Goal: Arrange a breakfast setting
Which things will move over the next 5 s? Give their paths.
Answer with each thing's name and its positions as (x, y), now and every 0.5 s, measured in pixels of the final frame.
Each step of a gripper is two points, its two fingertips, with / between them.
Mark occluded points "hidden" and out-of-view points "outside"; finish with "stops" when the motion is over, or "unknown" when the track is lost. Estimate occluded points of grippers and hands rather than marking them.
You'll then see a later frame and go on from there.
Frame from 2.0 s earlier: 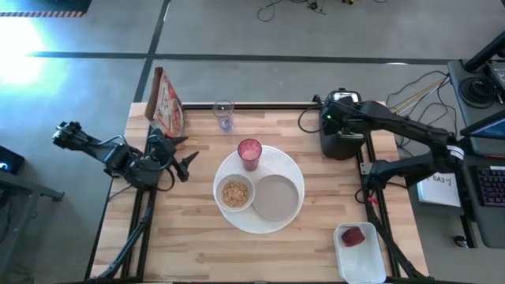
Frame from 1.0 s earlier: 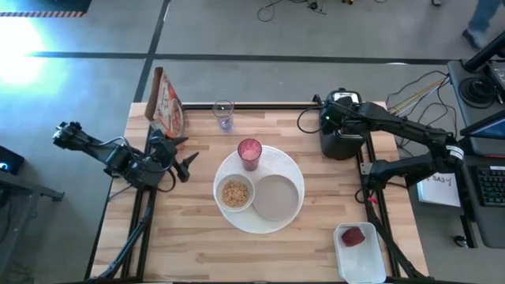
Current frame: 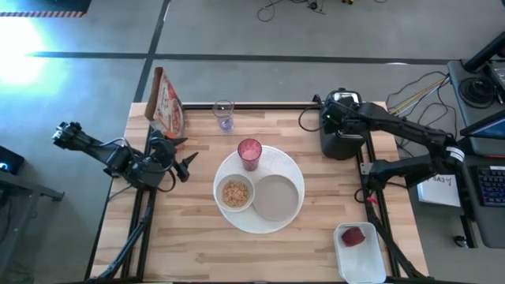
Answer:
bagel half: hidden hidden hidden hidden hidden hidden (342, 120) (334, 125) (309, 147) (285, 170) (282, 179)
robot's left gripper: (188, 139)/(198, 151) (188, 138)/(197, 151) (187, 138)/(197, 151) (187, 137)/(197, 150) (187, 137)/(197, 150) (187, 137)/(197, 150) (187, 137)/(197, 150) (186, 135)/(196, 147) (185, 134)/(195, 146) (182, 130)/(193, 142) (181, 129)/(193, 141)
robot's right gripper: (340, 117)/(347, 116) (338, 116)/(345, 114) (336, 116)/(342, 115) (336, 118)/(341, 117) (337, 119)/(339, 118) (337, 113)/(339, 113) (345, 104)/(347, 104) (332, 110)/(334, 110) (303, 134)/(305, 133) (288, 161)/(289, 160) (284, 174)/(285, 173)

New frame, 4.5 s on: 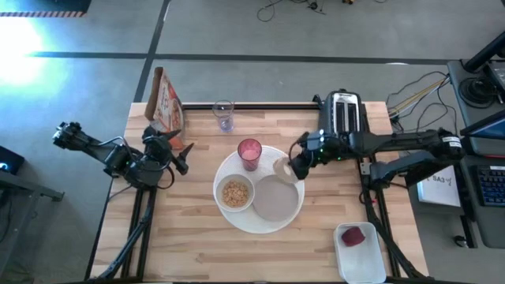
bagel half: (285, 170) (282, 179) (280, 189) (278, 198) (277, 197) (277, 196) (277, 195) (280, 193) stops
robot's right gripper: (288, 161)/(289, 160) (284, 174)/(285, 173) (278, 184)/(279, 183) (276, 189)/(277, 188) (276, 189)/(277, 188) (276, 188)/(277, 187) (275, 187)/(278, 184) (285, 182)/(289, 179) (284, 182)/(289, 178) (300, 197)/(307, 193) (319, 229)/(331, 226)

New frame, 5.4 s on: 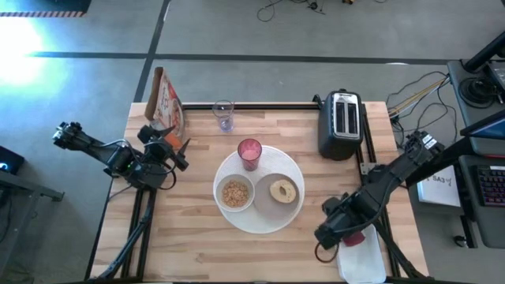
robot's left gripper: (177, 126)/(190, 138) (176, 126)/(190, 137) (176, 125)/(189, 136) (177, 125)/(190, 136) (181, 128)/(194, 138) (182, 129)/(195, 140) (182, 129)/(195, 140) (183, 129)/(195, 140) (183, 129)/(195, 140) (185, 131)/(197, 142) (186, 132)/(198, 144)
robot's right gripper: (332, 242)/(343, 236) (345, 245)/(345, 232) (354, 248)/(349, 235) (356, 246)/(351, 234) (356, 245)/(352, 235) (355, 242)/(354, 240) (355, 245)/(352, 238) (351, 247)/(348, 234) (351, 246)/(349, 233) (355, 256)/(354, 242) (356, 258)/(355, 244)

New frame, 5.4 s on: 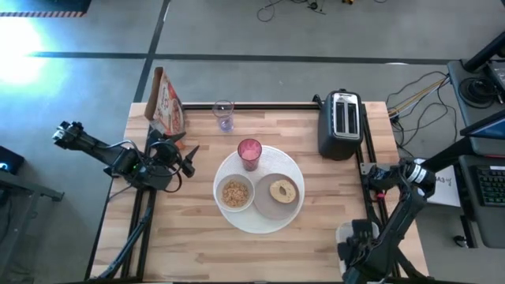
dark red apple: hidden hidden hidden hidden hidden hidden (324, 211) (302, 176) (287, 159) (274, 156) (273, 157)
robot's right gripper: (367, 257)/(364, 243) (368, 249)/(365, 236) (366, 246)/(365, 234) (365, 244)/(365, 237) (369, 253)/(368, 245) (362, 250)/(363, 243) (325, 217)/(328, 210) (302, 182)/(307, 177) (285, 165)/(290, 160) (275, 161)/(280, 157) (274, 162)/(279, 157)

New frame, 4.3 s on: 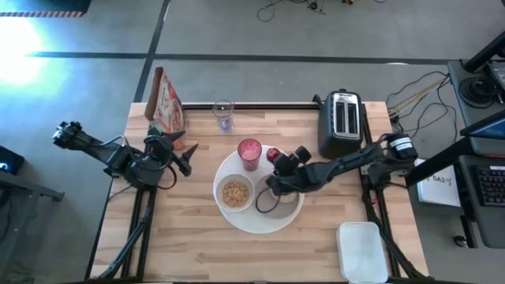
robot's left gripper: (186, 132)/(198, 143) (185, 130)/(196, 142) (185, 130)/(196, 142) (185, 130)/(196, 142) (185, 130)/(196, 142) (185, 130)/(196, 142) (185, 128)/(196, 140) (182, 126)/(194, 138) stops
robot's right gripper: (275, 161)/(280, 157) (274, 162)/(279, 158) (273, 162)/(278, 157) (273, 162)/(278, 157) (272, 165)/(278, 158) (275, 161)/(282, 154) (272, 147)/(280, 141) (255, 129)/(261, 127) (245, 118)/(251, 116) (238, 111)/(245, 109) (232, 105)/(240, 103)

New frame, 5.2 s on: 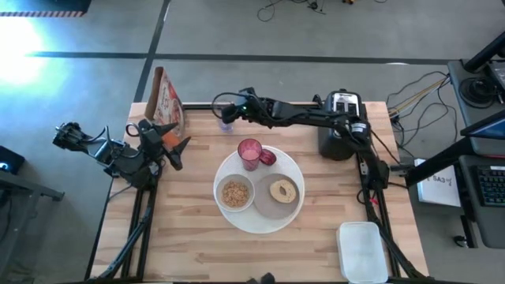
clear plastic spoon: (225, 118) (225, 118) (225, 118) (224, 118) (222, 117) (219, 116) (214, 113) (206, 116) (196, 125) (193, 129) (193, 134)
robot's left gripper: (179, 123)/(190, 136) (177, 123)/(188, 135) (176, 122)/(187, 135) (176, 122)/(187, 135) (175, 122)/(187, 134) (174, 121)/(186, 134) (180, 125)/(189, 140) (191, 130)/(200, 144) (189, 126)/(202, 137) (190, 127)/(198, 133) (192, 129)/(195, 131)
robot's right gripper: (231, 104)/(240, 102) (229, 104)/(236, 102) (233, 101)/(236, 100) (233, 99)/(233, 99) (233, 99)/(233, 99) (231, 95)/(231, 95) (232, 87)/(232, 87) (218, 100)/(218, 100) (209, 111)/(209, 110) (208, 114)/(208, 114) (205, 119)/(205, 119)

